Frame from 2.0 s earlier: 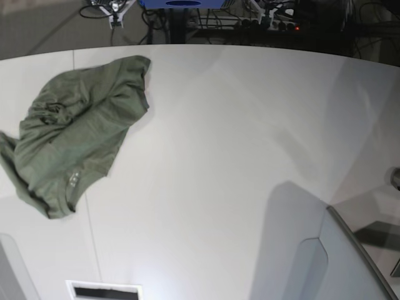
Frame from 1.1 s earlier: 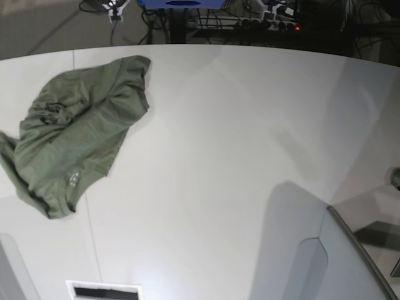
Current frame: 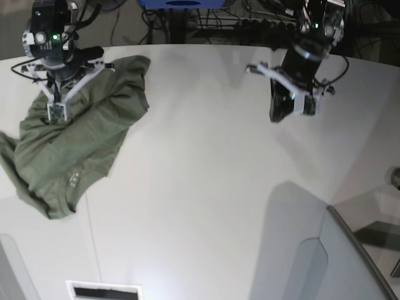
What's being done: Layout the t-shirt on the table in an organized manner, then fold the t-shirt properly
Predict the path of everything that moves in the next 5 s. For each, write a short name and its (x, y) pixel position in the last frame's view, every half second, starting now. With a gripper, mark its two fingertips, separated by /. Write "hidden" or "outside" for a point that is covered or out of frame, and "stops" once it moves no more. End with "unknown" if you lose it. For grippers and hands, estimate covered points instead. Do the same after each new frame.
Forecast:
robot's left gripper: (277, 114)/(277, 114) (220, 165)/(220, 165) (166, 167)/(161, 165) (162, 192)/(139, 192) (157, 170)/(135, 168) (135, 145)/(114, 138) (139, 144)/(124, 138) (153, 154)/(153, 154) (147, 141)/(146, 141) (119, 141)/(119, 140) (122, 148)/(122, 148)
robot's right gripper: (82, 90)/(82, 90) (64, 172)/(64, 172) (21, 154)/(18, 153) (34, 152)/(6, 140) (34, 148)/(6, 136) (34, 145)/(6, 133) (34, 142)/(6, 131) (32, 146)/(4, 135) stops

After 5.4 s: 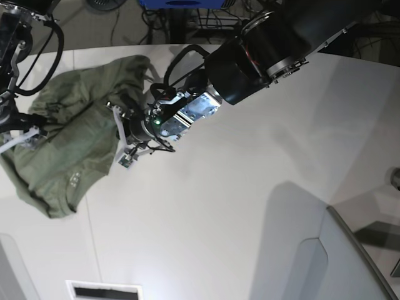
green t-shirt: (75, 131) (75, 131) (75, 131) (75, 131) (75, 131) (75, 131) (75, 131) (75, 131) (75, 131) (78, 132) (103, 139)
robot's left gripper: (126, 136)/(125, 136) (151, 153)/(151, 153) (106, 166)/(106, 166) (108, 144)/(108, 144) (128, 145)/(128, 145) (134, 155)/(134, 154) (141, 153)/(141, 153) (110, 160)/(110, 160) (121, 127)/(121, 127) (133, 138)/(133, 138) (185, 156)/(185, 156)
robot's right gripper: (33, 147)/(5, 135) (34, 146)/(6, 134) (33, 142)/(6, 131) (33, 134)/(5, 124) (45, 140)/(16, 131) (54, 139)/(24, 132) (54, 141)/(24, 134) (53, 140)/(24, 133) (53, 139)/(23, 131) (55, 143)/(25, 135) (66, 164)/(39, 163)

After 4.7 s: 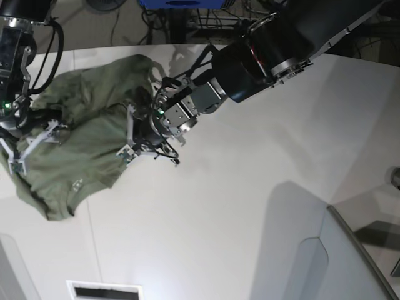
green t-shirt: (80, 133) (120, 138) (166, 122) (172, 119) stops
robot's left gripper: (144, 141)/(143, 141) (202, 148)/(202, 148) (242, 101)/(242, 101) (267, 119)/(267, 119) (276, 119)/(249, 127) (258, 136)/(231, 141) (243, 135)/(231, 136) (237, 132)/(235, 132) (232, 125)/(229, 125) (255, 126)/(236, 126) (270, 117)/(251, 117)
robot's right gripper: (57, 144)/(27, 142) (74, 159)/(47, 158) (137, 168)/(107, 182) (161, 167)/(133, 186) (161, 148)/(133, 167) (160, 145)/(133, 164) (155, 170)/(128, 189) (209, 174)/(191, 199) (241, 162)/(221, 190) (219, 162)/(191, 181) (209, 178)/(180, 194)

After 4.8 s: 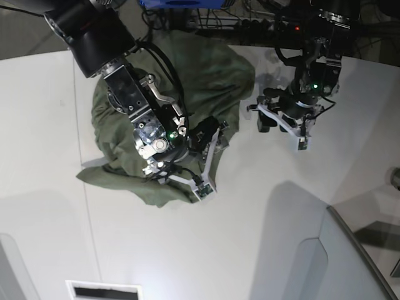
green t-shirt: (171, 119) (171, 119) (171, 119) (171, 119) (188, 123) (217, 157) (196, 196) (176, 201) (176, 201) (176, 199) (174, 185)
robot's left gripper: (277, 129)/(258, 129) (256, 108)/(237, 109) (234, 115)/(230, 115) (227, 113)/(224, 113) (245, 115)/(244, 115) (323, 185)/(321, 186) outside/(399, 262) (307, 201)/(306, 201) (244, 153)/(244, 153) (250, 119)/(250, 119) (248, 118)/(247, 118)
robot's right gripper: (217, 151)/(187, 167) (200, 190)/(176, 208) (202, 194)/(180, 216) (185, 193)/(177, 200) (188, 205)/(188, 205) (215, 269)/(215, 269) outside (139, 256)/(138, 256) (153, 196)/(152, 196) (168, 147)/(167, 147) (153, 115)/(152, 116)

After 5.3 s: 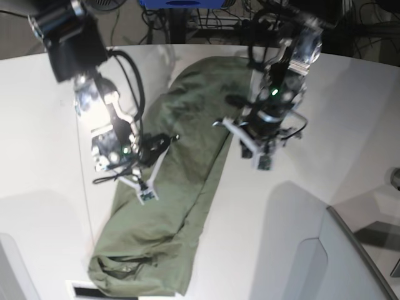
green t-shirt: (173, 176) (176, 171) (179, 165) (186, 167) (194, 171) (195, 170) (195, 170) (194, 169) (194, 169) (187, 180) (172, 198)
robot's left gripper: (245, 153)/(245, 153) (236, 138)/(236, 137) (248, 117)/(248, 117) (251, 138)/(251, 138) (275, 160)/(275, 160) (319, 102)/(301, 104) (310, 70)/(293, 73) (303, 72)/(287, 74) (280, 83)/(280, 83) (275, 154)/(275, 154) (164, 202)/(163, 201)
robot's right gripper: (151, 159)/(150, 159) (138, 160)/(137, 160) (135, 141)/(134, 141) (137, 150)/(136, 150) (147, 168)/(146, 168) (168, 113)/(137, 121) (168, 114)/(136, 122) (167, 110)/(136, 119) (168, 107)/(136, 115) (168, 106)/(136, 115) (107, 126)/(76, 126)

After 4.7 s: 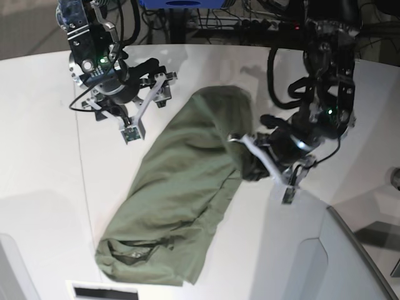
green t-shirt: (182, 187) (165, 205) (151, 181) (149, 179) (149, 178) (149, 178) (149, 178) (148, 178) (147, 178) stops
robot's left gripper: (245, 175)/(244, 174) (101, 181)/(100, 180) (73, 83)/(72, 82) (75, 90)/(69, 63) (178, 124)/(158, 104) (286, 90)/(263, 80) (289, 92)/(266, 82) (289, 97)/(266, 88) (288, 97)/(265, 88) (230, 109)/(208, 95) (207, 116)/(185, 112)
robot's right gripper: (166, 106)/(135, 115) (68, 128)/(39, 122) (28, 132)/(1, 124) (50, 135)/(21, 134) (92, 126)/(63, 133) (96, 125)/(68, 132) (72, 115)/(45, 116) (76, 104)/(55, 105) (65, 110)/(63, 110) (54, 135)/(52, 136) (50, 134)/(49, 134)

